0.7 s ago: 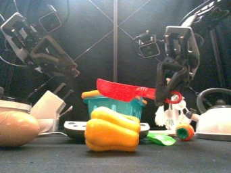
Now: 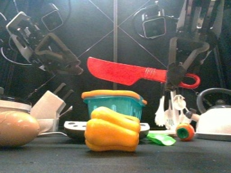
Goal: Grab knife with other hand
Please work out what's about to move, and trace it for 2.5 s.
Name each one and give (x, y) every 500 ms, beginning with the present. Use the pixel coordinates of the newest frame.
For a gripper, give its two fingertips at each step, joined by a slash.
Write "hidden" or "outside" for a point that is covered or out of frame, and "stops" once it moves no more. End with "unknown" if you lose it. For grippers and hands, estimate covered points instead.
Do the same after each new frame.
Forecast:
red toy knife: (137, 74) (136, 74) (134, 75) (132, 74) (128, 70) (123, 70)
left gripper: (82, 71)/(80, 63) (87, 70)/(84, 65) (92, 69)/(88, 67) (95, 69)/(91, 68) (89, 68)/(87, 69) (86, 68)/(84, 69)
right gripper: (170, 88)/(172, 88) (168, 90)/(170, 90) (166, 92)/(169, 91) (164, 91)/(167, 90) (161, 82)/(165, 81) (159, 81)/(162, 80)

